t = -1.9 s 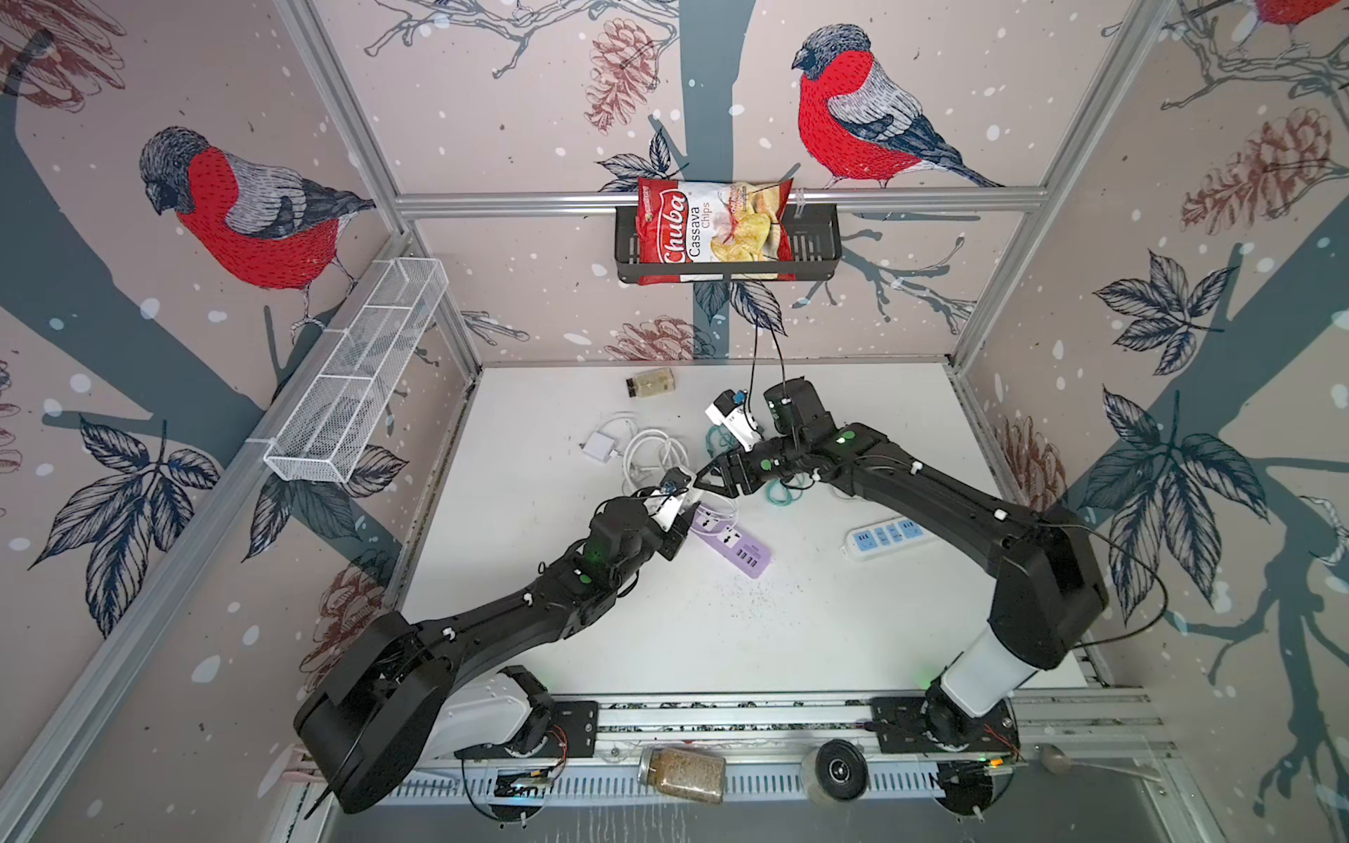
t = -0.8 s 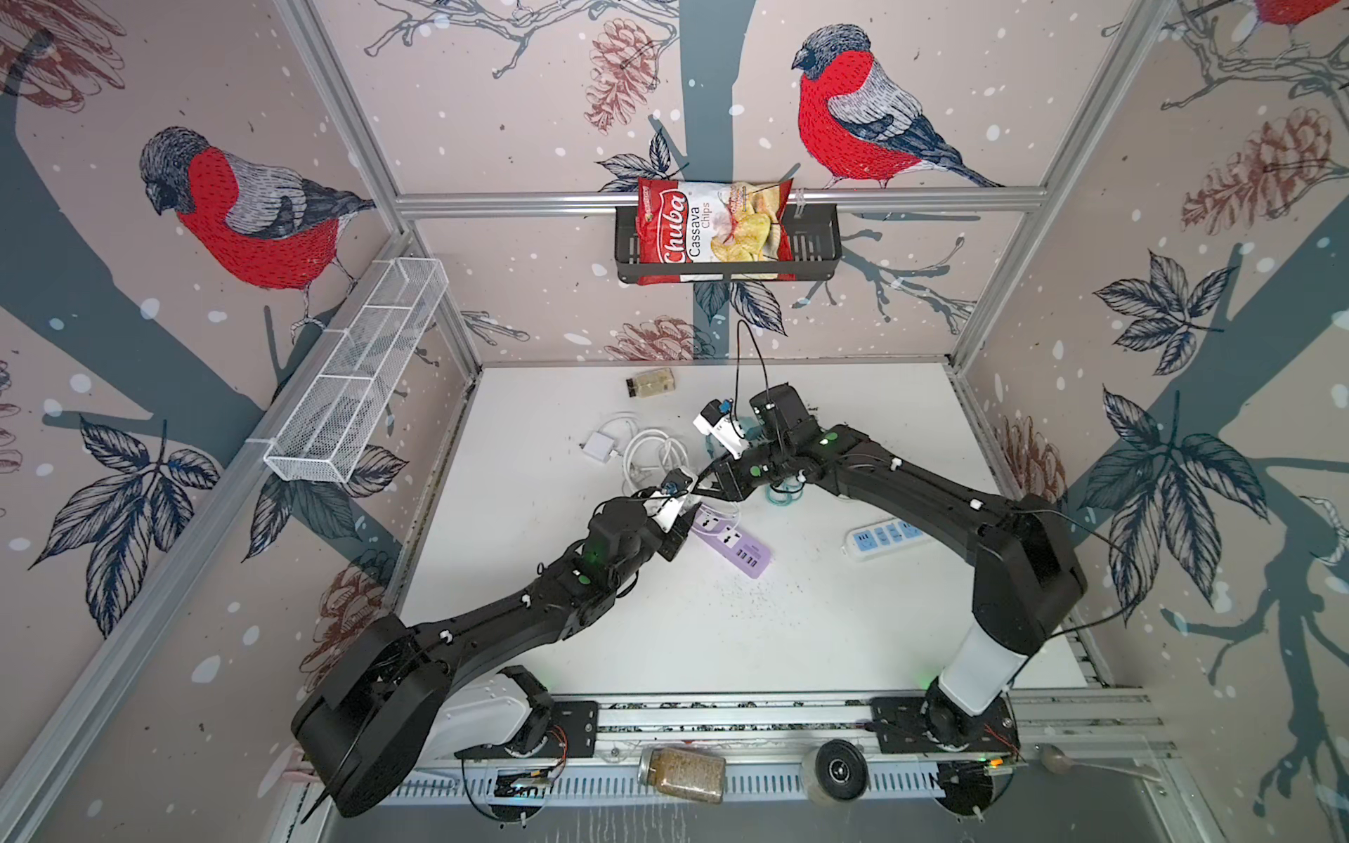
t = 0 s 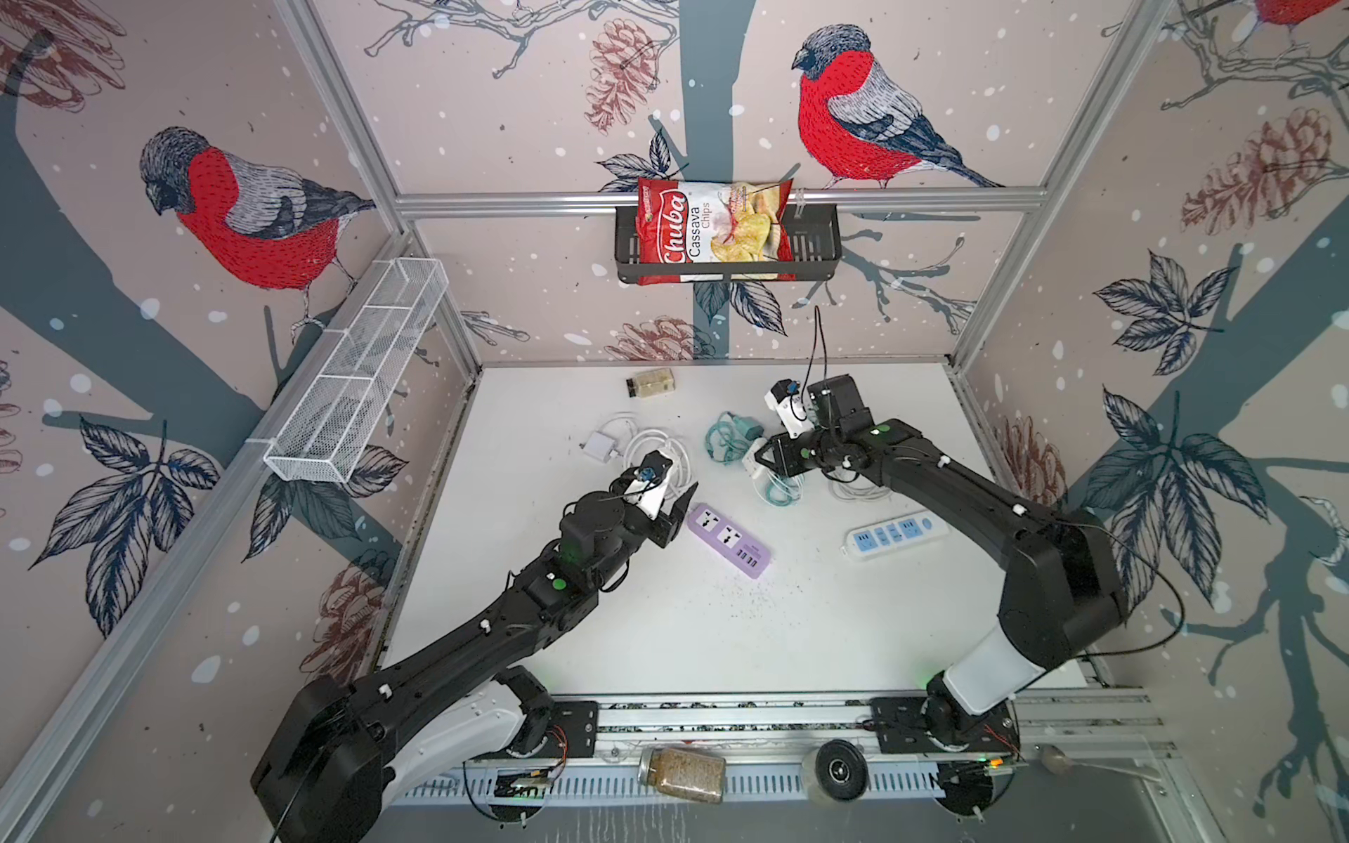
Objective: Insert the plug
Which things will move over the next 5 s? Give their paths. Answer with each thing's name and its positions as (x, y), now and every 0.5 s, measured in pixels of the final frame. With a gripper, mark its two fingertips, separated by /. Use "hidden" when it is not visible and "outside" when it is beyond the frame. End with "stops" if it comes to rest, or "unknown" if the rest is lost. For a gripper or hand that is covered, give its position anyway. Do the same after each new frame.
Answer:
white plug adapter: (757, 464) (752, 485) (736, 502) (712, 504) (708, 502) (701, 499) stops
robot's left gripper: (665, 463)/(695, 484) (663, 477)/(691, 495) (661, 485)/(688, 502) (649, 487)/(678, 502) (641, 489)/(671, 504) (631, 489)/(662, 502) (609, 485)/(648, 495) (578, 474)/(621, 476) (551, 463)/(586, 450) (585, 459)/(611, 440) (593, 458)/(614, 438)
robot's right gripper: (756, 457)/(766, 454) (752, 489)/(762, 484) (733, 506)/(742, 499) (713, 506)/(721, 497) (709, 508)/(716, 498) (701, 509)/(708, 499) (696, 509)/(705, 500) (699, 520)/(720, 497) (722, 498)/(748, 477) (751, 492)/(779, 475) (753, 490)/(780, 473)

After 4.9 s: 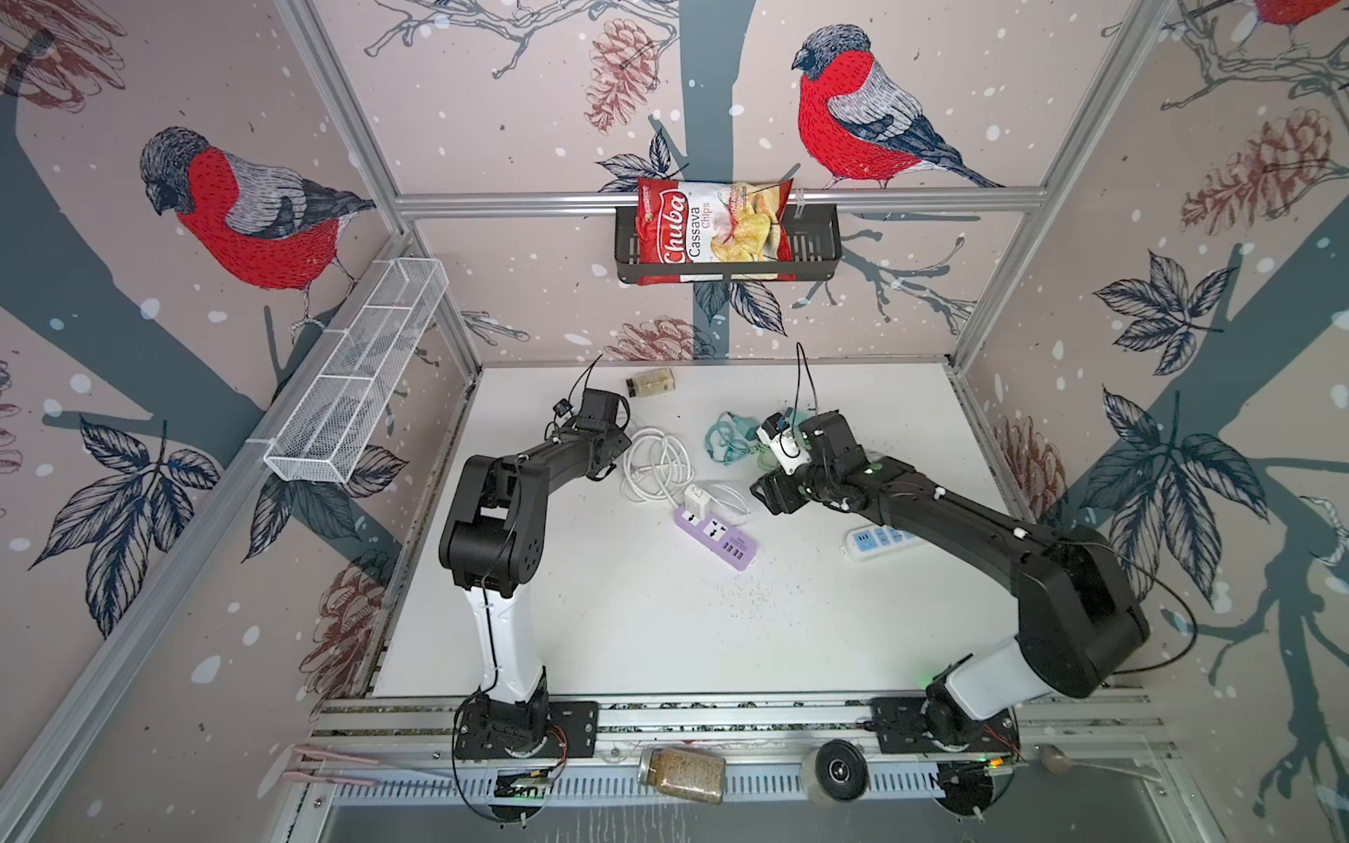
white square charger: hidden hidden hidden hidden (597, 451) (598, 454) (603, 463) hidden hidden (620, 487) (618, 496)
robot's left gripper: (593, 458)/(615, 438) (590, 457)/(612, 437) (589, 451)/(611, 431) (568, 451)/(594, 430) (564, 441)/(588, 423) (574, 434)/(595, 419) (577, 451)/(597, 437) (600, 474)/(620, 461) (601, 490)/(621, 478) (595, 469)/(618, 460) (596, 471)/(619, 466)

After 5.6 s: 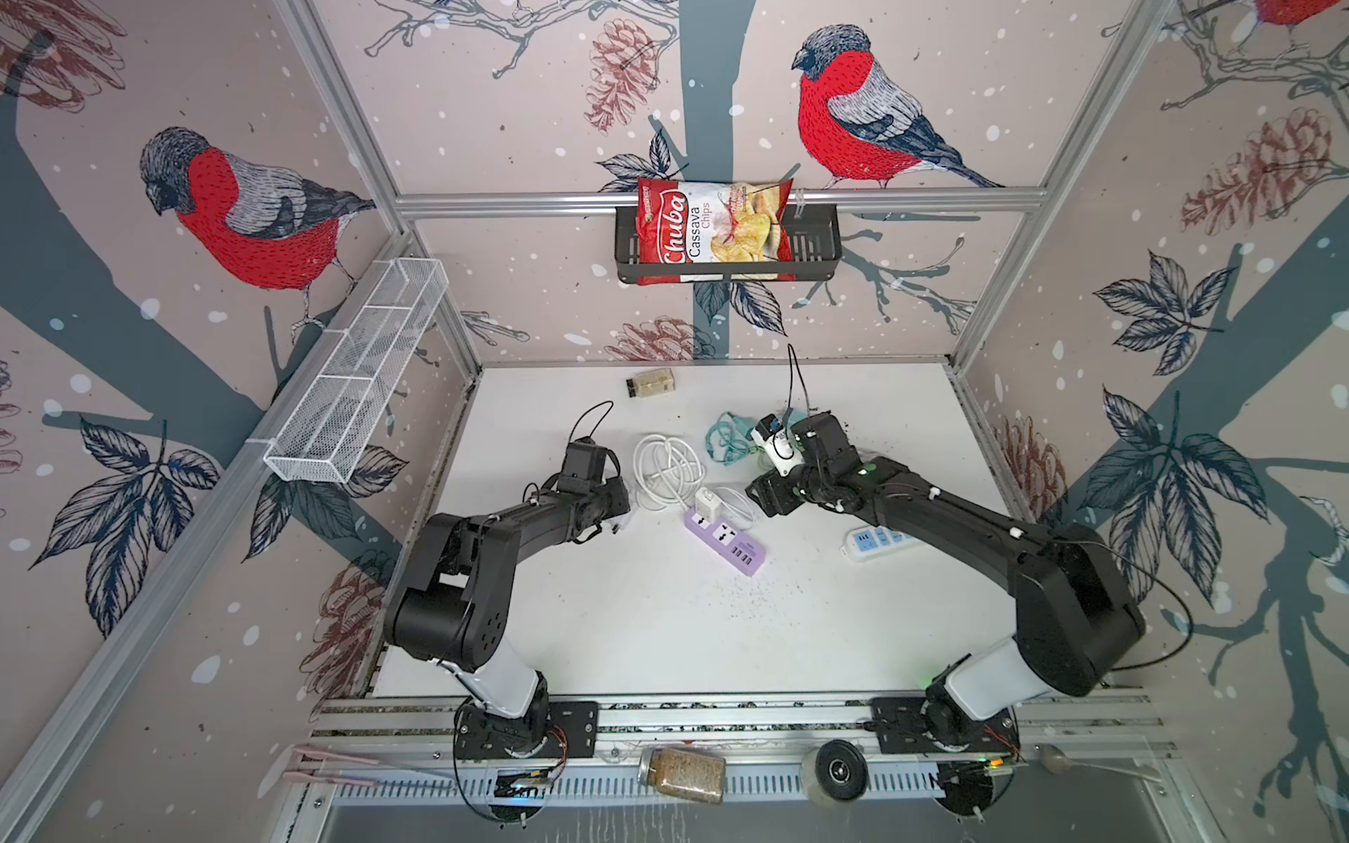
robot's right gripper: (747, 492)/(777, 473) (743, 493)/(772, 473) (746, 493)/(775, 473) (748, 492)/(777, 472) (748, 492)/(778, 472) (749, 492)/(779, 473) (749, 492)/(779, 473) (748, 493)/(778, 473) (748, 492)/(778, 472) (749, 490)/(779, 471) (742, 458)/(773, 445)

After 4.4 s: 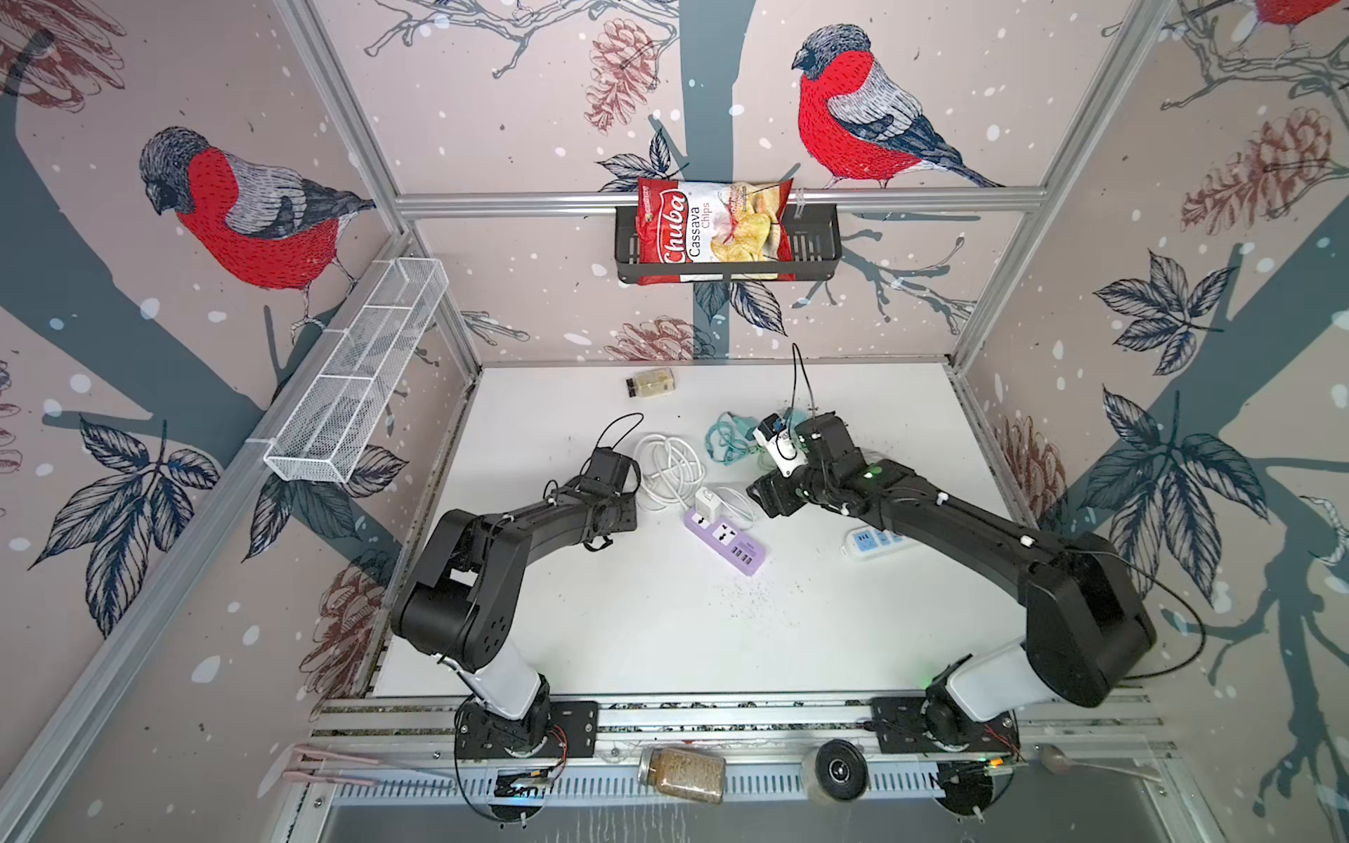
white square charger: hidden hidden (645, 470) (652, 476) (659, 482) (663, 485) (664, 485) (664, 483) (687, 454) (760, 451) (793, 495)
robot's left gripper: (605, 517)/(630, 514) (600, 499)/(626, 498) (638, 476)/(661, 484) (652, 470)/(674, 486) (657, 466)/(679, 483) (661, 468)/(682, 486) (661, 468)/(682, 487) (661, 469)/(681, 488) (653, 455)/(691, 487) (648, 444)/(691, 474) (635, 443)/(682, 466)
robot's right gripper: (749, 491)/(778, 472) (746, 466)/(777, 450) (715, 447)/(741, 437) (688, 459)/(709, 451) (668, 466)/(687, 458) (665, 471)/(680, 464) (666, 473)/(677, 467) (666, 474)/(674, 469) (682, 454)/(692, 449) (753, 447)/(765, 443) (787, 496)/(799, 493)

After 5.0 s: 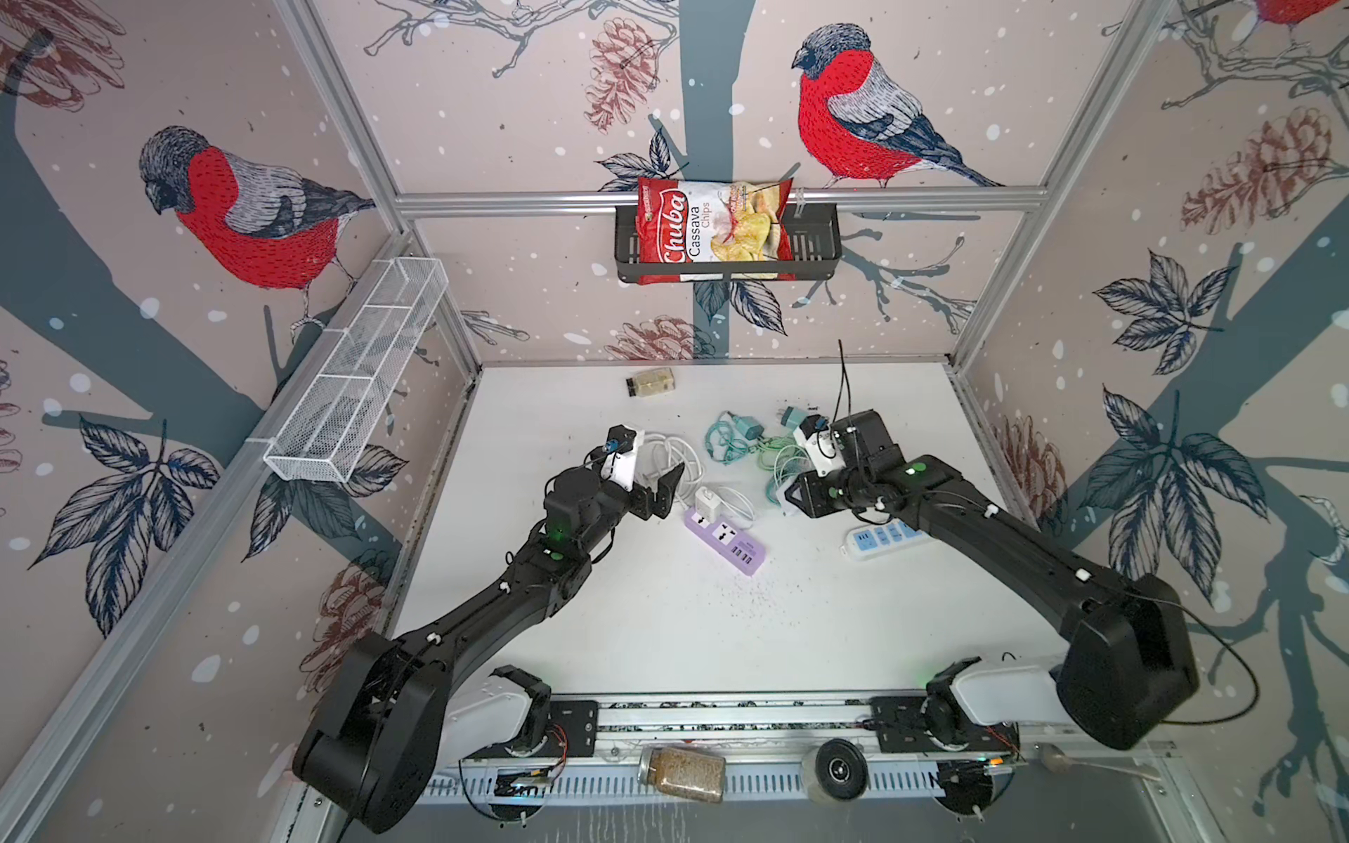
white square charger: (793, 495) (763, 524) hidden hidden hidden hidden hidden hidden hidden hidden hidden
robot's left gripper: (636, 443)/(682, 466) (623, 453)/(670, 463) (629, 466)/(673, 474) (635, 475)/(675, 482) (635, 483)/(674, 487) (634, 482)/(672, 485) (634, 487)/(671, 489) (638, 489)/(673, 492) (635, 488)/(670, 490) (647, 480)/(674, 481) (673, 492)/(692, 493)
robot's right gripper: (787, 496)/(799, 493) (761, 527)/(776, 526) (730, 532)/(744, 532) (724, 509)/(739, 510) (727, 500)/(742, 502) (726, 501)/(741, 505) (730, 506)/(745, 511) (735, 503)/(750, 508) (729, 503)/(743, 508) (732, 506)/(747, 511) (759, 501)/(773, 507)

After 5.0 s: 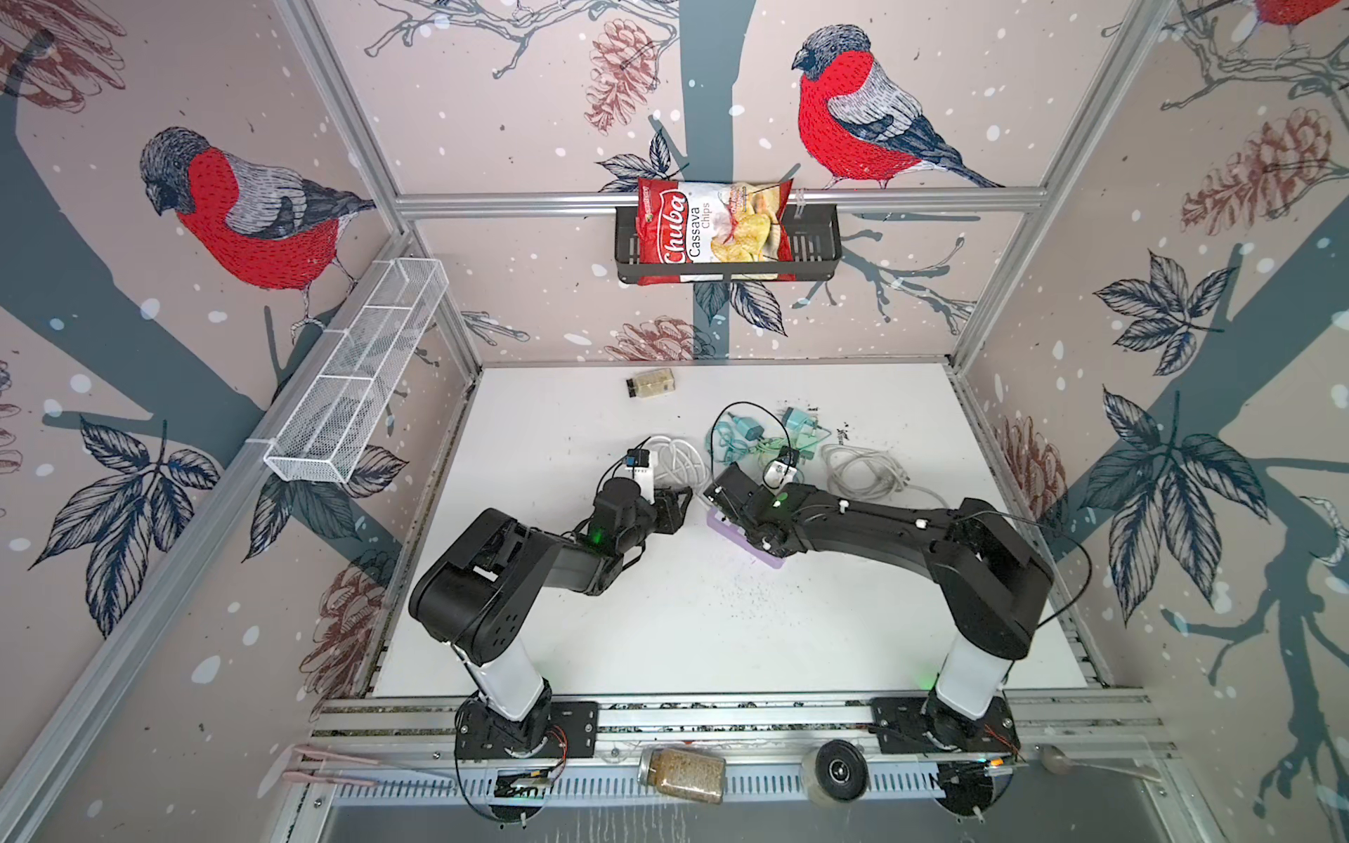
purple power strip: (746, 540) (771, 537) hidden hidden hidden hidden (646, 527) (651, 535) hidden hidden hidden
coiled white cable: (672, 466) (691, 474) (689, 474) (681, 473) (649, 466) (594, 467) (574, 480) (578, 487) stops
robot's left gripper: (673, 492)/(692, 493) (699, 494)/(718, 496) (689, 489)/(710, 494) (684, 488)/(704, 493) (622, 481)/(648, 478) (558, 486)/(595, 472) (549, 497)/(588, 481) (559, 504)/(594, 490) (568, 511)/(601, 498) (572, 514)/(604, 501) (585, 521)/(611, 512)
robot's right gripper: (759, 501)/(773, 507) (783, 497)/(798, 503) (776, 507)/(791, 513) (774, 514)/(789, 520) (733, 502)/(748, 506) (653, 479)/(668, 482) (644, 495)/(658, 496) (645, 505)/(664, 507) (637, 517)/(668, 519) (632, 517)/(665, 518) (657, 512)/(691, 515)

